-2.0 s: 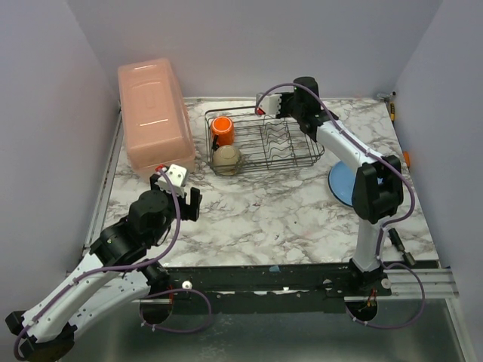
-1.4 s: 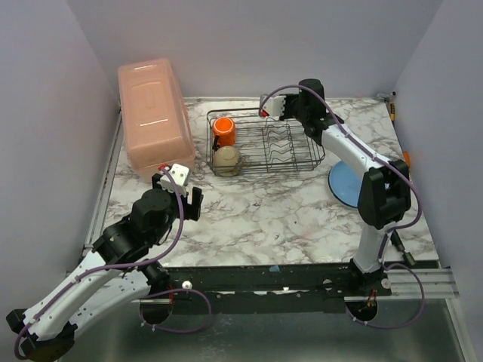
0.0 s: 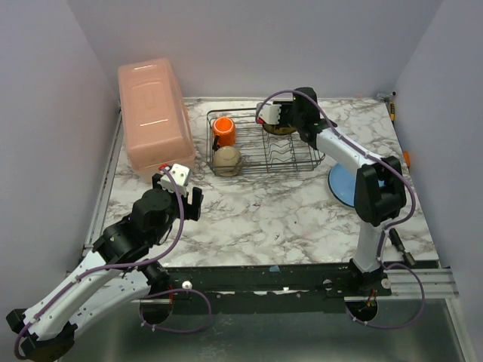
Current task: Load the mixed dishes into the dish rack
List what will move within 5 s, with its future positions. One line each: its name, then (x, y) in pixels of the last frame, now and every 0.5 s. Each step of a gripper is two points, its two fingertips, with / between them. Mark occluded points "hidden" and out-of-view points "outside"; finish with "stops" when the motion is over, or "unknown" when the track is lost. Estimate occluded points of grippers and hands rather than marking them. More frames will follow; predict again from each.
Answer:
blue plate: (355, 183) (355, 183) (355, 183) (355, 183) (355, 183) (355, 182) (356, 179) (359, 176) (362, 175) (361, 165) (351, 152)
robot's left gripper: (179, 186)/(202, 195) (179, 186)/(202, 195) (180, 187)/(203, 196) (181, 187)/(204, 196) (183, 188)/(206, 197) (203, 155)/(227, 167) (206, 162)/(228, 174) (206, 161)/(229, 173) (207, 162)/(230, 174) (213, 165)/(235, 178) (251, 173)/(270, 177)
robot's right gripper: (282, 113)/(284, 104) (282, 104)/(300, 84) (295, 154)/(320, 148) (349, 160)/(372, 177) (375, 185)/(390, 207) (373, 191)/(384, 207) (378, 195)/(380, 199) (381, 199)/(382, 200) (382, 198)/(382, 198) (379, 192)/(379, 192) (372, 169)/(372, 169)

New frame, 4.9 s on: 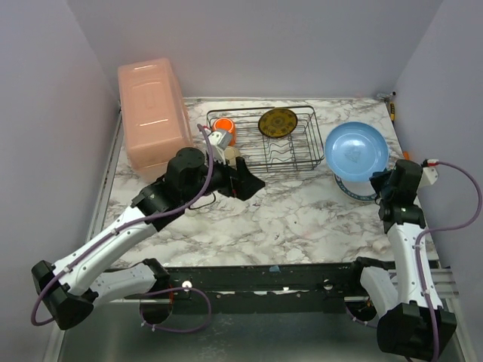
blue plate: (356, 152) (328, 154) (322, 159) (317, 157) (309, 152) (264, 146) (253, 157) (252, 166) (256, 174) (257, 184) (264, 182)
robot's left gripper: (243, 174)/(263, 182) (281, 177)/(297, 170) (306, 164)/(310, 162) (296, 164)/(297, 164) (285, 157)/(287, 157) (243, 153)/(244, 153) (227, 165)/(228, 165) (228, 165)/(230, 166) (234, 172)/(236, 173) (238, 178)/(240, 179) (226, 170)/(244, 183)
robot's right gripper: (377, 174)/(377, 174) (353, 170)/(353, 170) (347, 174)/(347, 174) (340, 170)/(345, 174) (333, 166)/(348, 179) (333, 171)/(347, 184) (307, 173)/(321, 181) (256, 162)/(276, 155) (264, 158)/(269, 152) (262, 178)/(267, 168) (264, 184)/(266, 181)

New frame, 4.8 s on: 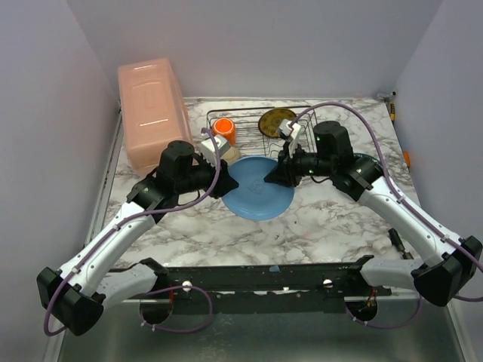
blue plate: (258, 188) (273, 173) (285, 162) hidden hidden hidden (276, 132) (278, 131) (278, 129) stops
robot's left gripper: (235, 180)/(238, 183) (193, 156)/(220, 169) (161, 169)/(192, 175) (157, 166)/(189, 171) stops
robot's right gripper: (265, 178)/(266, 176) (278, 173)/(281, 171) (300, 155)/(303, 152) (293, 112)/(295, 110) (287, 111)/(288, 107) (286, 114)/(286, 111) (281, 125)/(281, 120) (280, 119)/(287, 95) (281, 114)/(298, 94) (282, 114)/(303, 99) (284, 116)/(306, 101)

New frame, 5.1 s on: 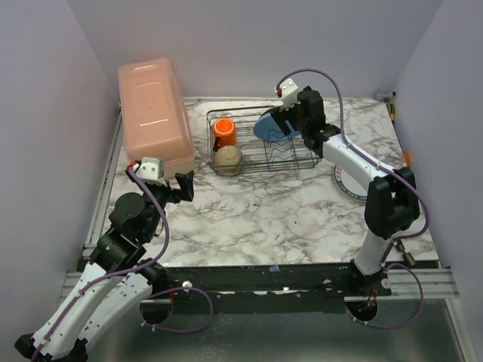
white plate with lettered green rim: (361, 177) (361, 177) (361, 177) (361, 177) (361, 177) (361, 177) (361, 177) (361, 177) (359, 176) (357, 182) (348, 185)
robot's left gripper: (160, 165)/(191, 170) (161, 166)/(192, 170) (161, 167)/(193, 171) (167, 168)/(198, 173) (167, 168)/(198, 173) (166, 168)/(197, 173) (166, 168)/(197, 173) (166, 168)/(196, 174) (165, 168)/(196, 174) (166, 168)/(197, 174) (212, 174)/(232, 177)
robot's right gripper: (284, 119)/(306, 105) (305, 128)/(332, 120) (378, 157)/(401, 175) (376, 194)/(390, 217) (370, 195)/(381, 214) (370, 192)/(380, 208) (368, 189)/(380, 206) (372, 196)/(376, 202) (374, 197)/(375, 198) (373, 202)/(373, 203) (364, 203)/(364, 204)

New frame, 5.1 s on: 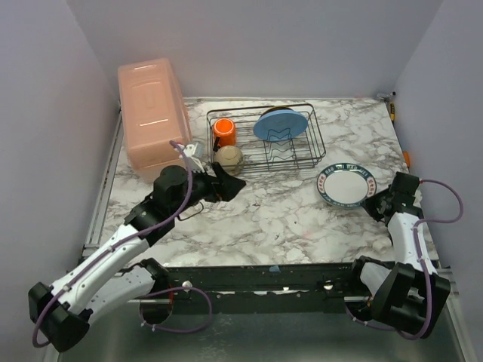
white plate with lettered green rim: (346, 186) (349, 187) (354, 183) (349, 185) (341, 189) (337, 191) (337, 191) (339, 187) (339, 183) (325, 178) (286, 167)
white plate with red and green rim: hidden hidden (349, 187) (342, 181) (340, 182) (339, 182) (339, 182) (339, 182) hidden hidden (339, 182)
robot's left gripper: (226, 180)/(244, 182) (268, 199)/(285, 206) (277, 192)/(296, 202) (301, 194)/(318, 213) (309, 202)/(326, 205) (309, 214)/(321, 208) (319, 206)/(325, 200) (321, 201)/(321, 200) (323, 198)/(323, 198) (300, 186)/(300, 186) (252, 171)/(252, 171)
robot's right gripper: (363, 204)/(363, 204) (370, 205)/(371, 205) (377, 196)/(377, 196) (371, 196)/(371, 196) (361, 202)/(361, 202) (358, 204)/(358, 204) (358, 204)/(358, 204) (359, 205)/(359, 205) (370, 180)/(378, 190) (349, 168)/(368, 183) (310, 164)/(326, 172)

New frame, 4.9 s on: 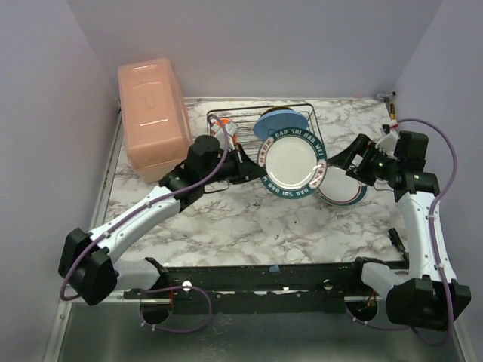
white plate with lettered green rim: (292, 163) (269, 179) (272, 174) (281, 149) (291, 139) (291, 126) hidden hidden (285, 134) stops
robot's left gripper: (266, 172)/(266, 172) (241, 173)/(241, 173) (231, 178)/(238, 180) (170, 175)/(194, 181) (147, 188)/(174, 191) stops
robot's right gripper: (329, 161)/(346, 172) (283, 167)/(294, 170) (273, 182)/(274, 182) (288, 145)/(289, 145) (297, 129)/(297, 128) (293, 115)/(294, 114) (287, 112)/(286, 112) (283, 117)/(283, 116) (280, 123)/(280, 121) (278, 122)/(279, 115) (292, 132)/(307, 112)

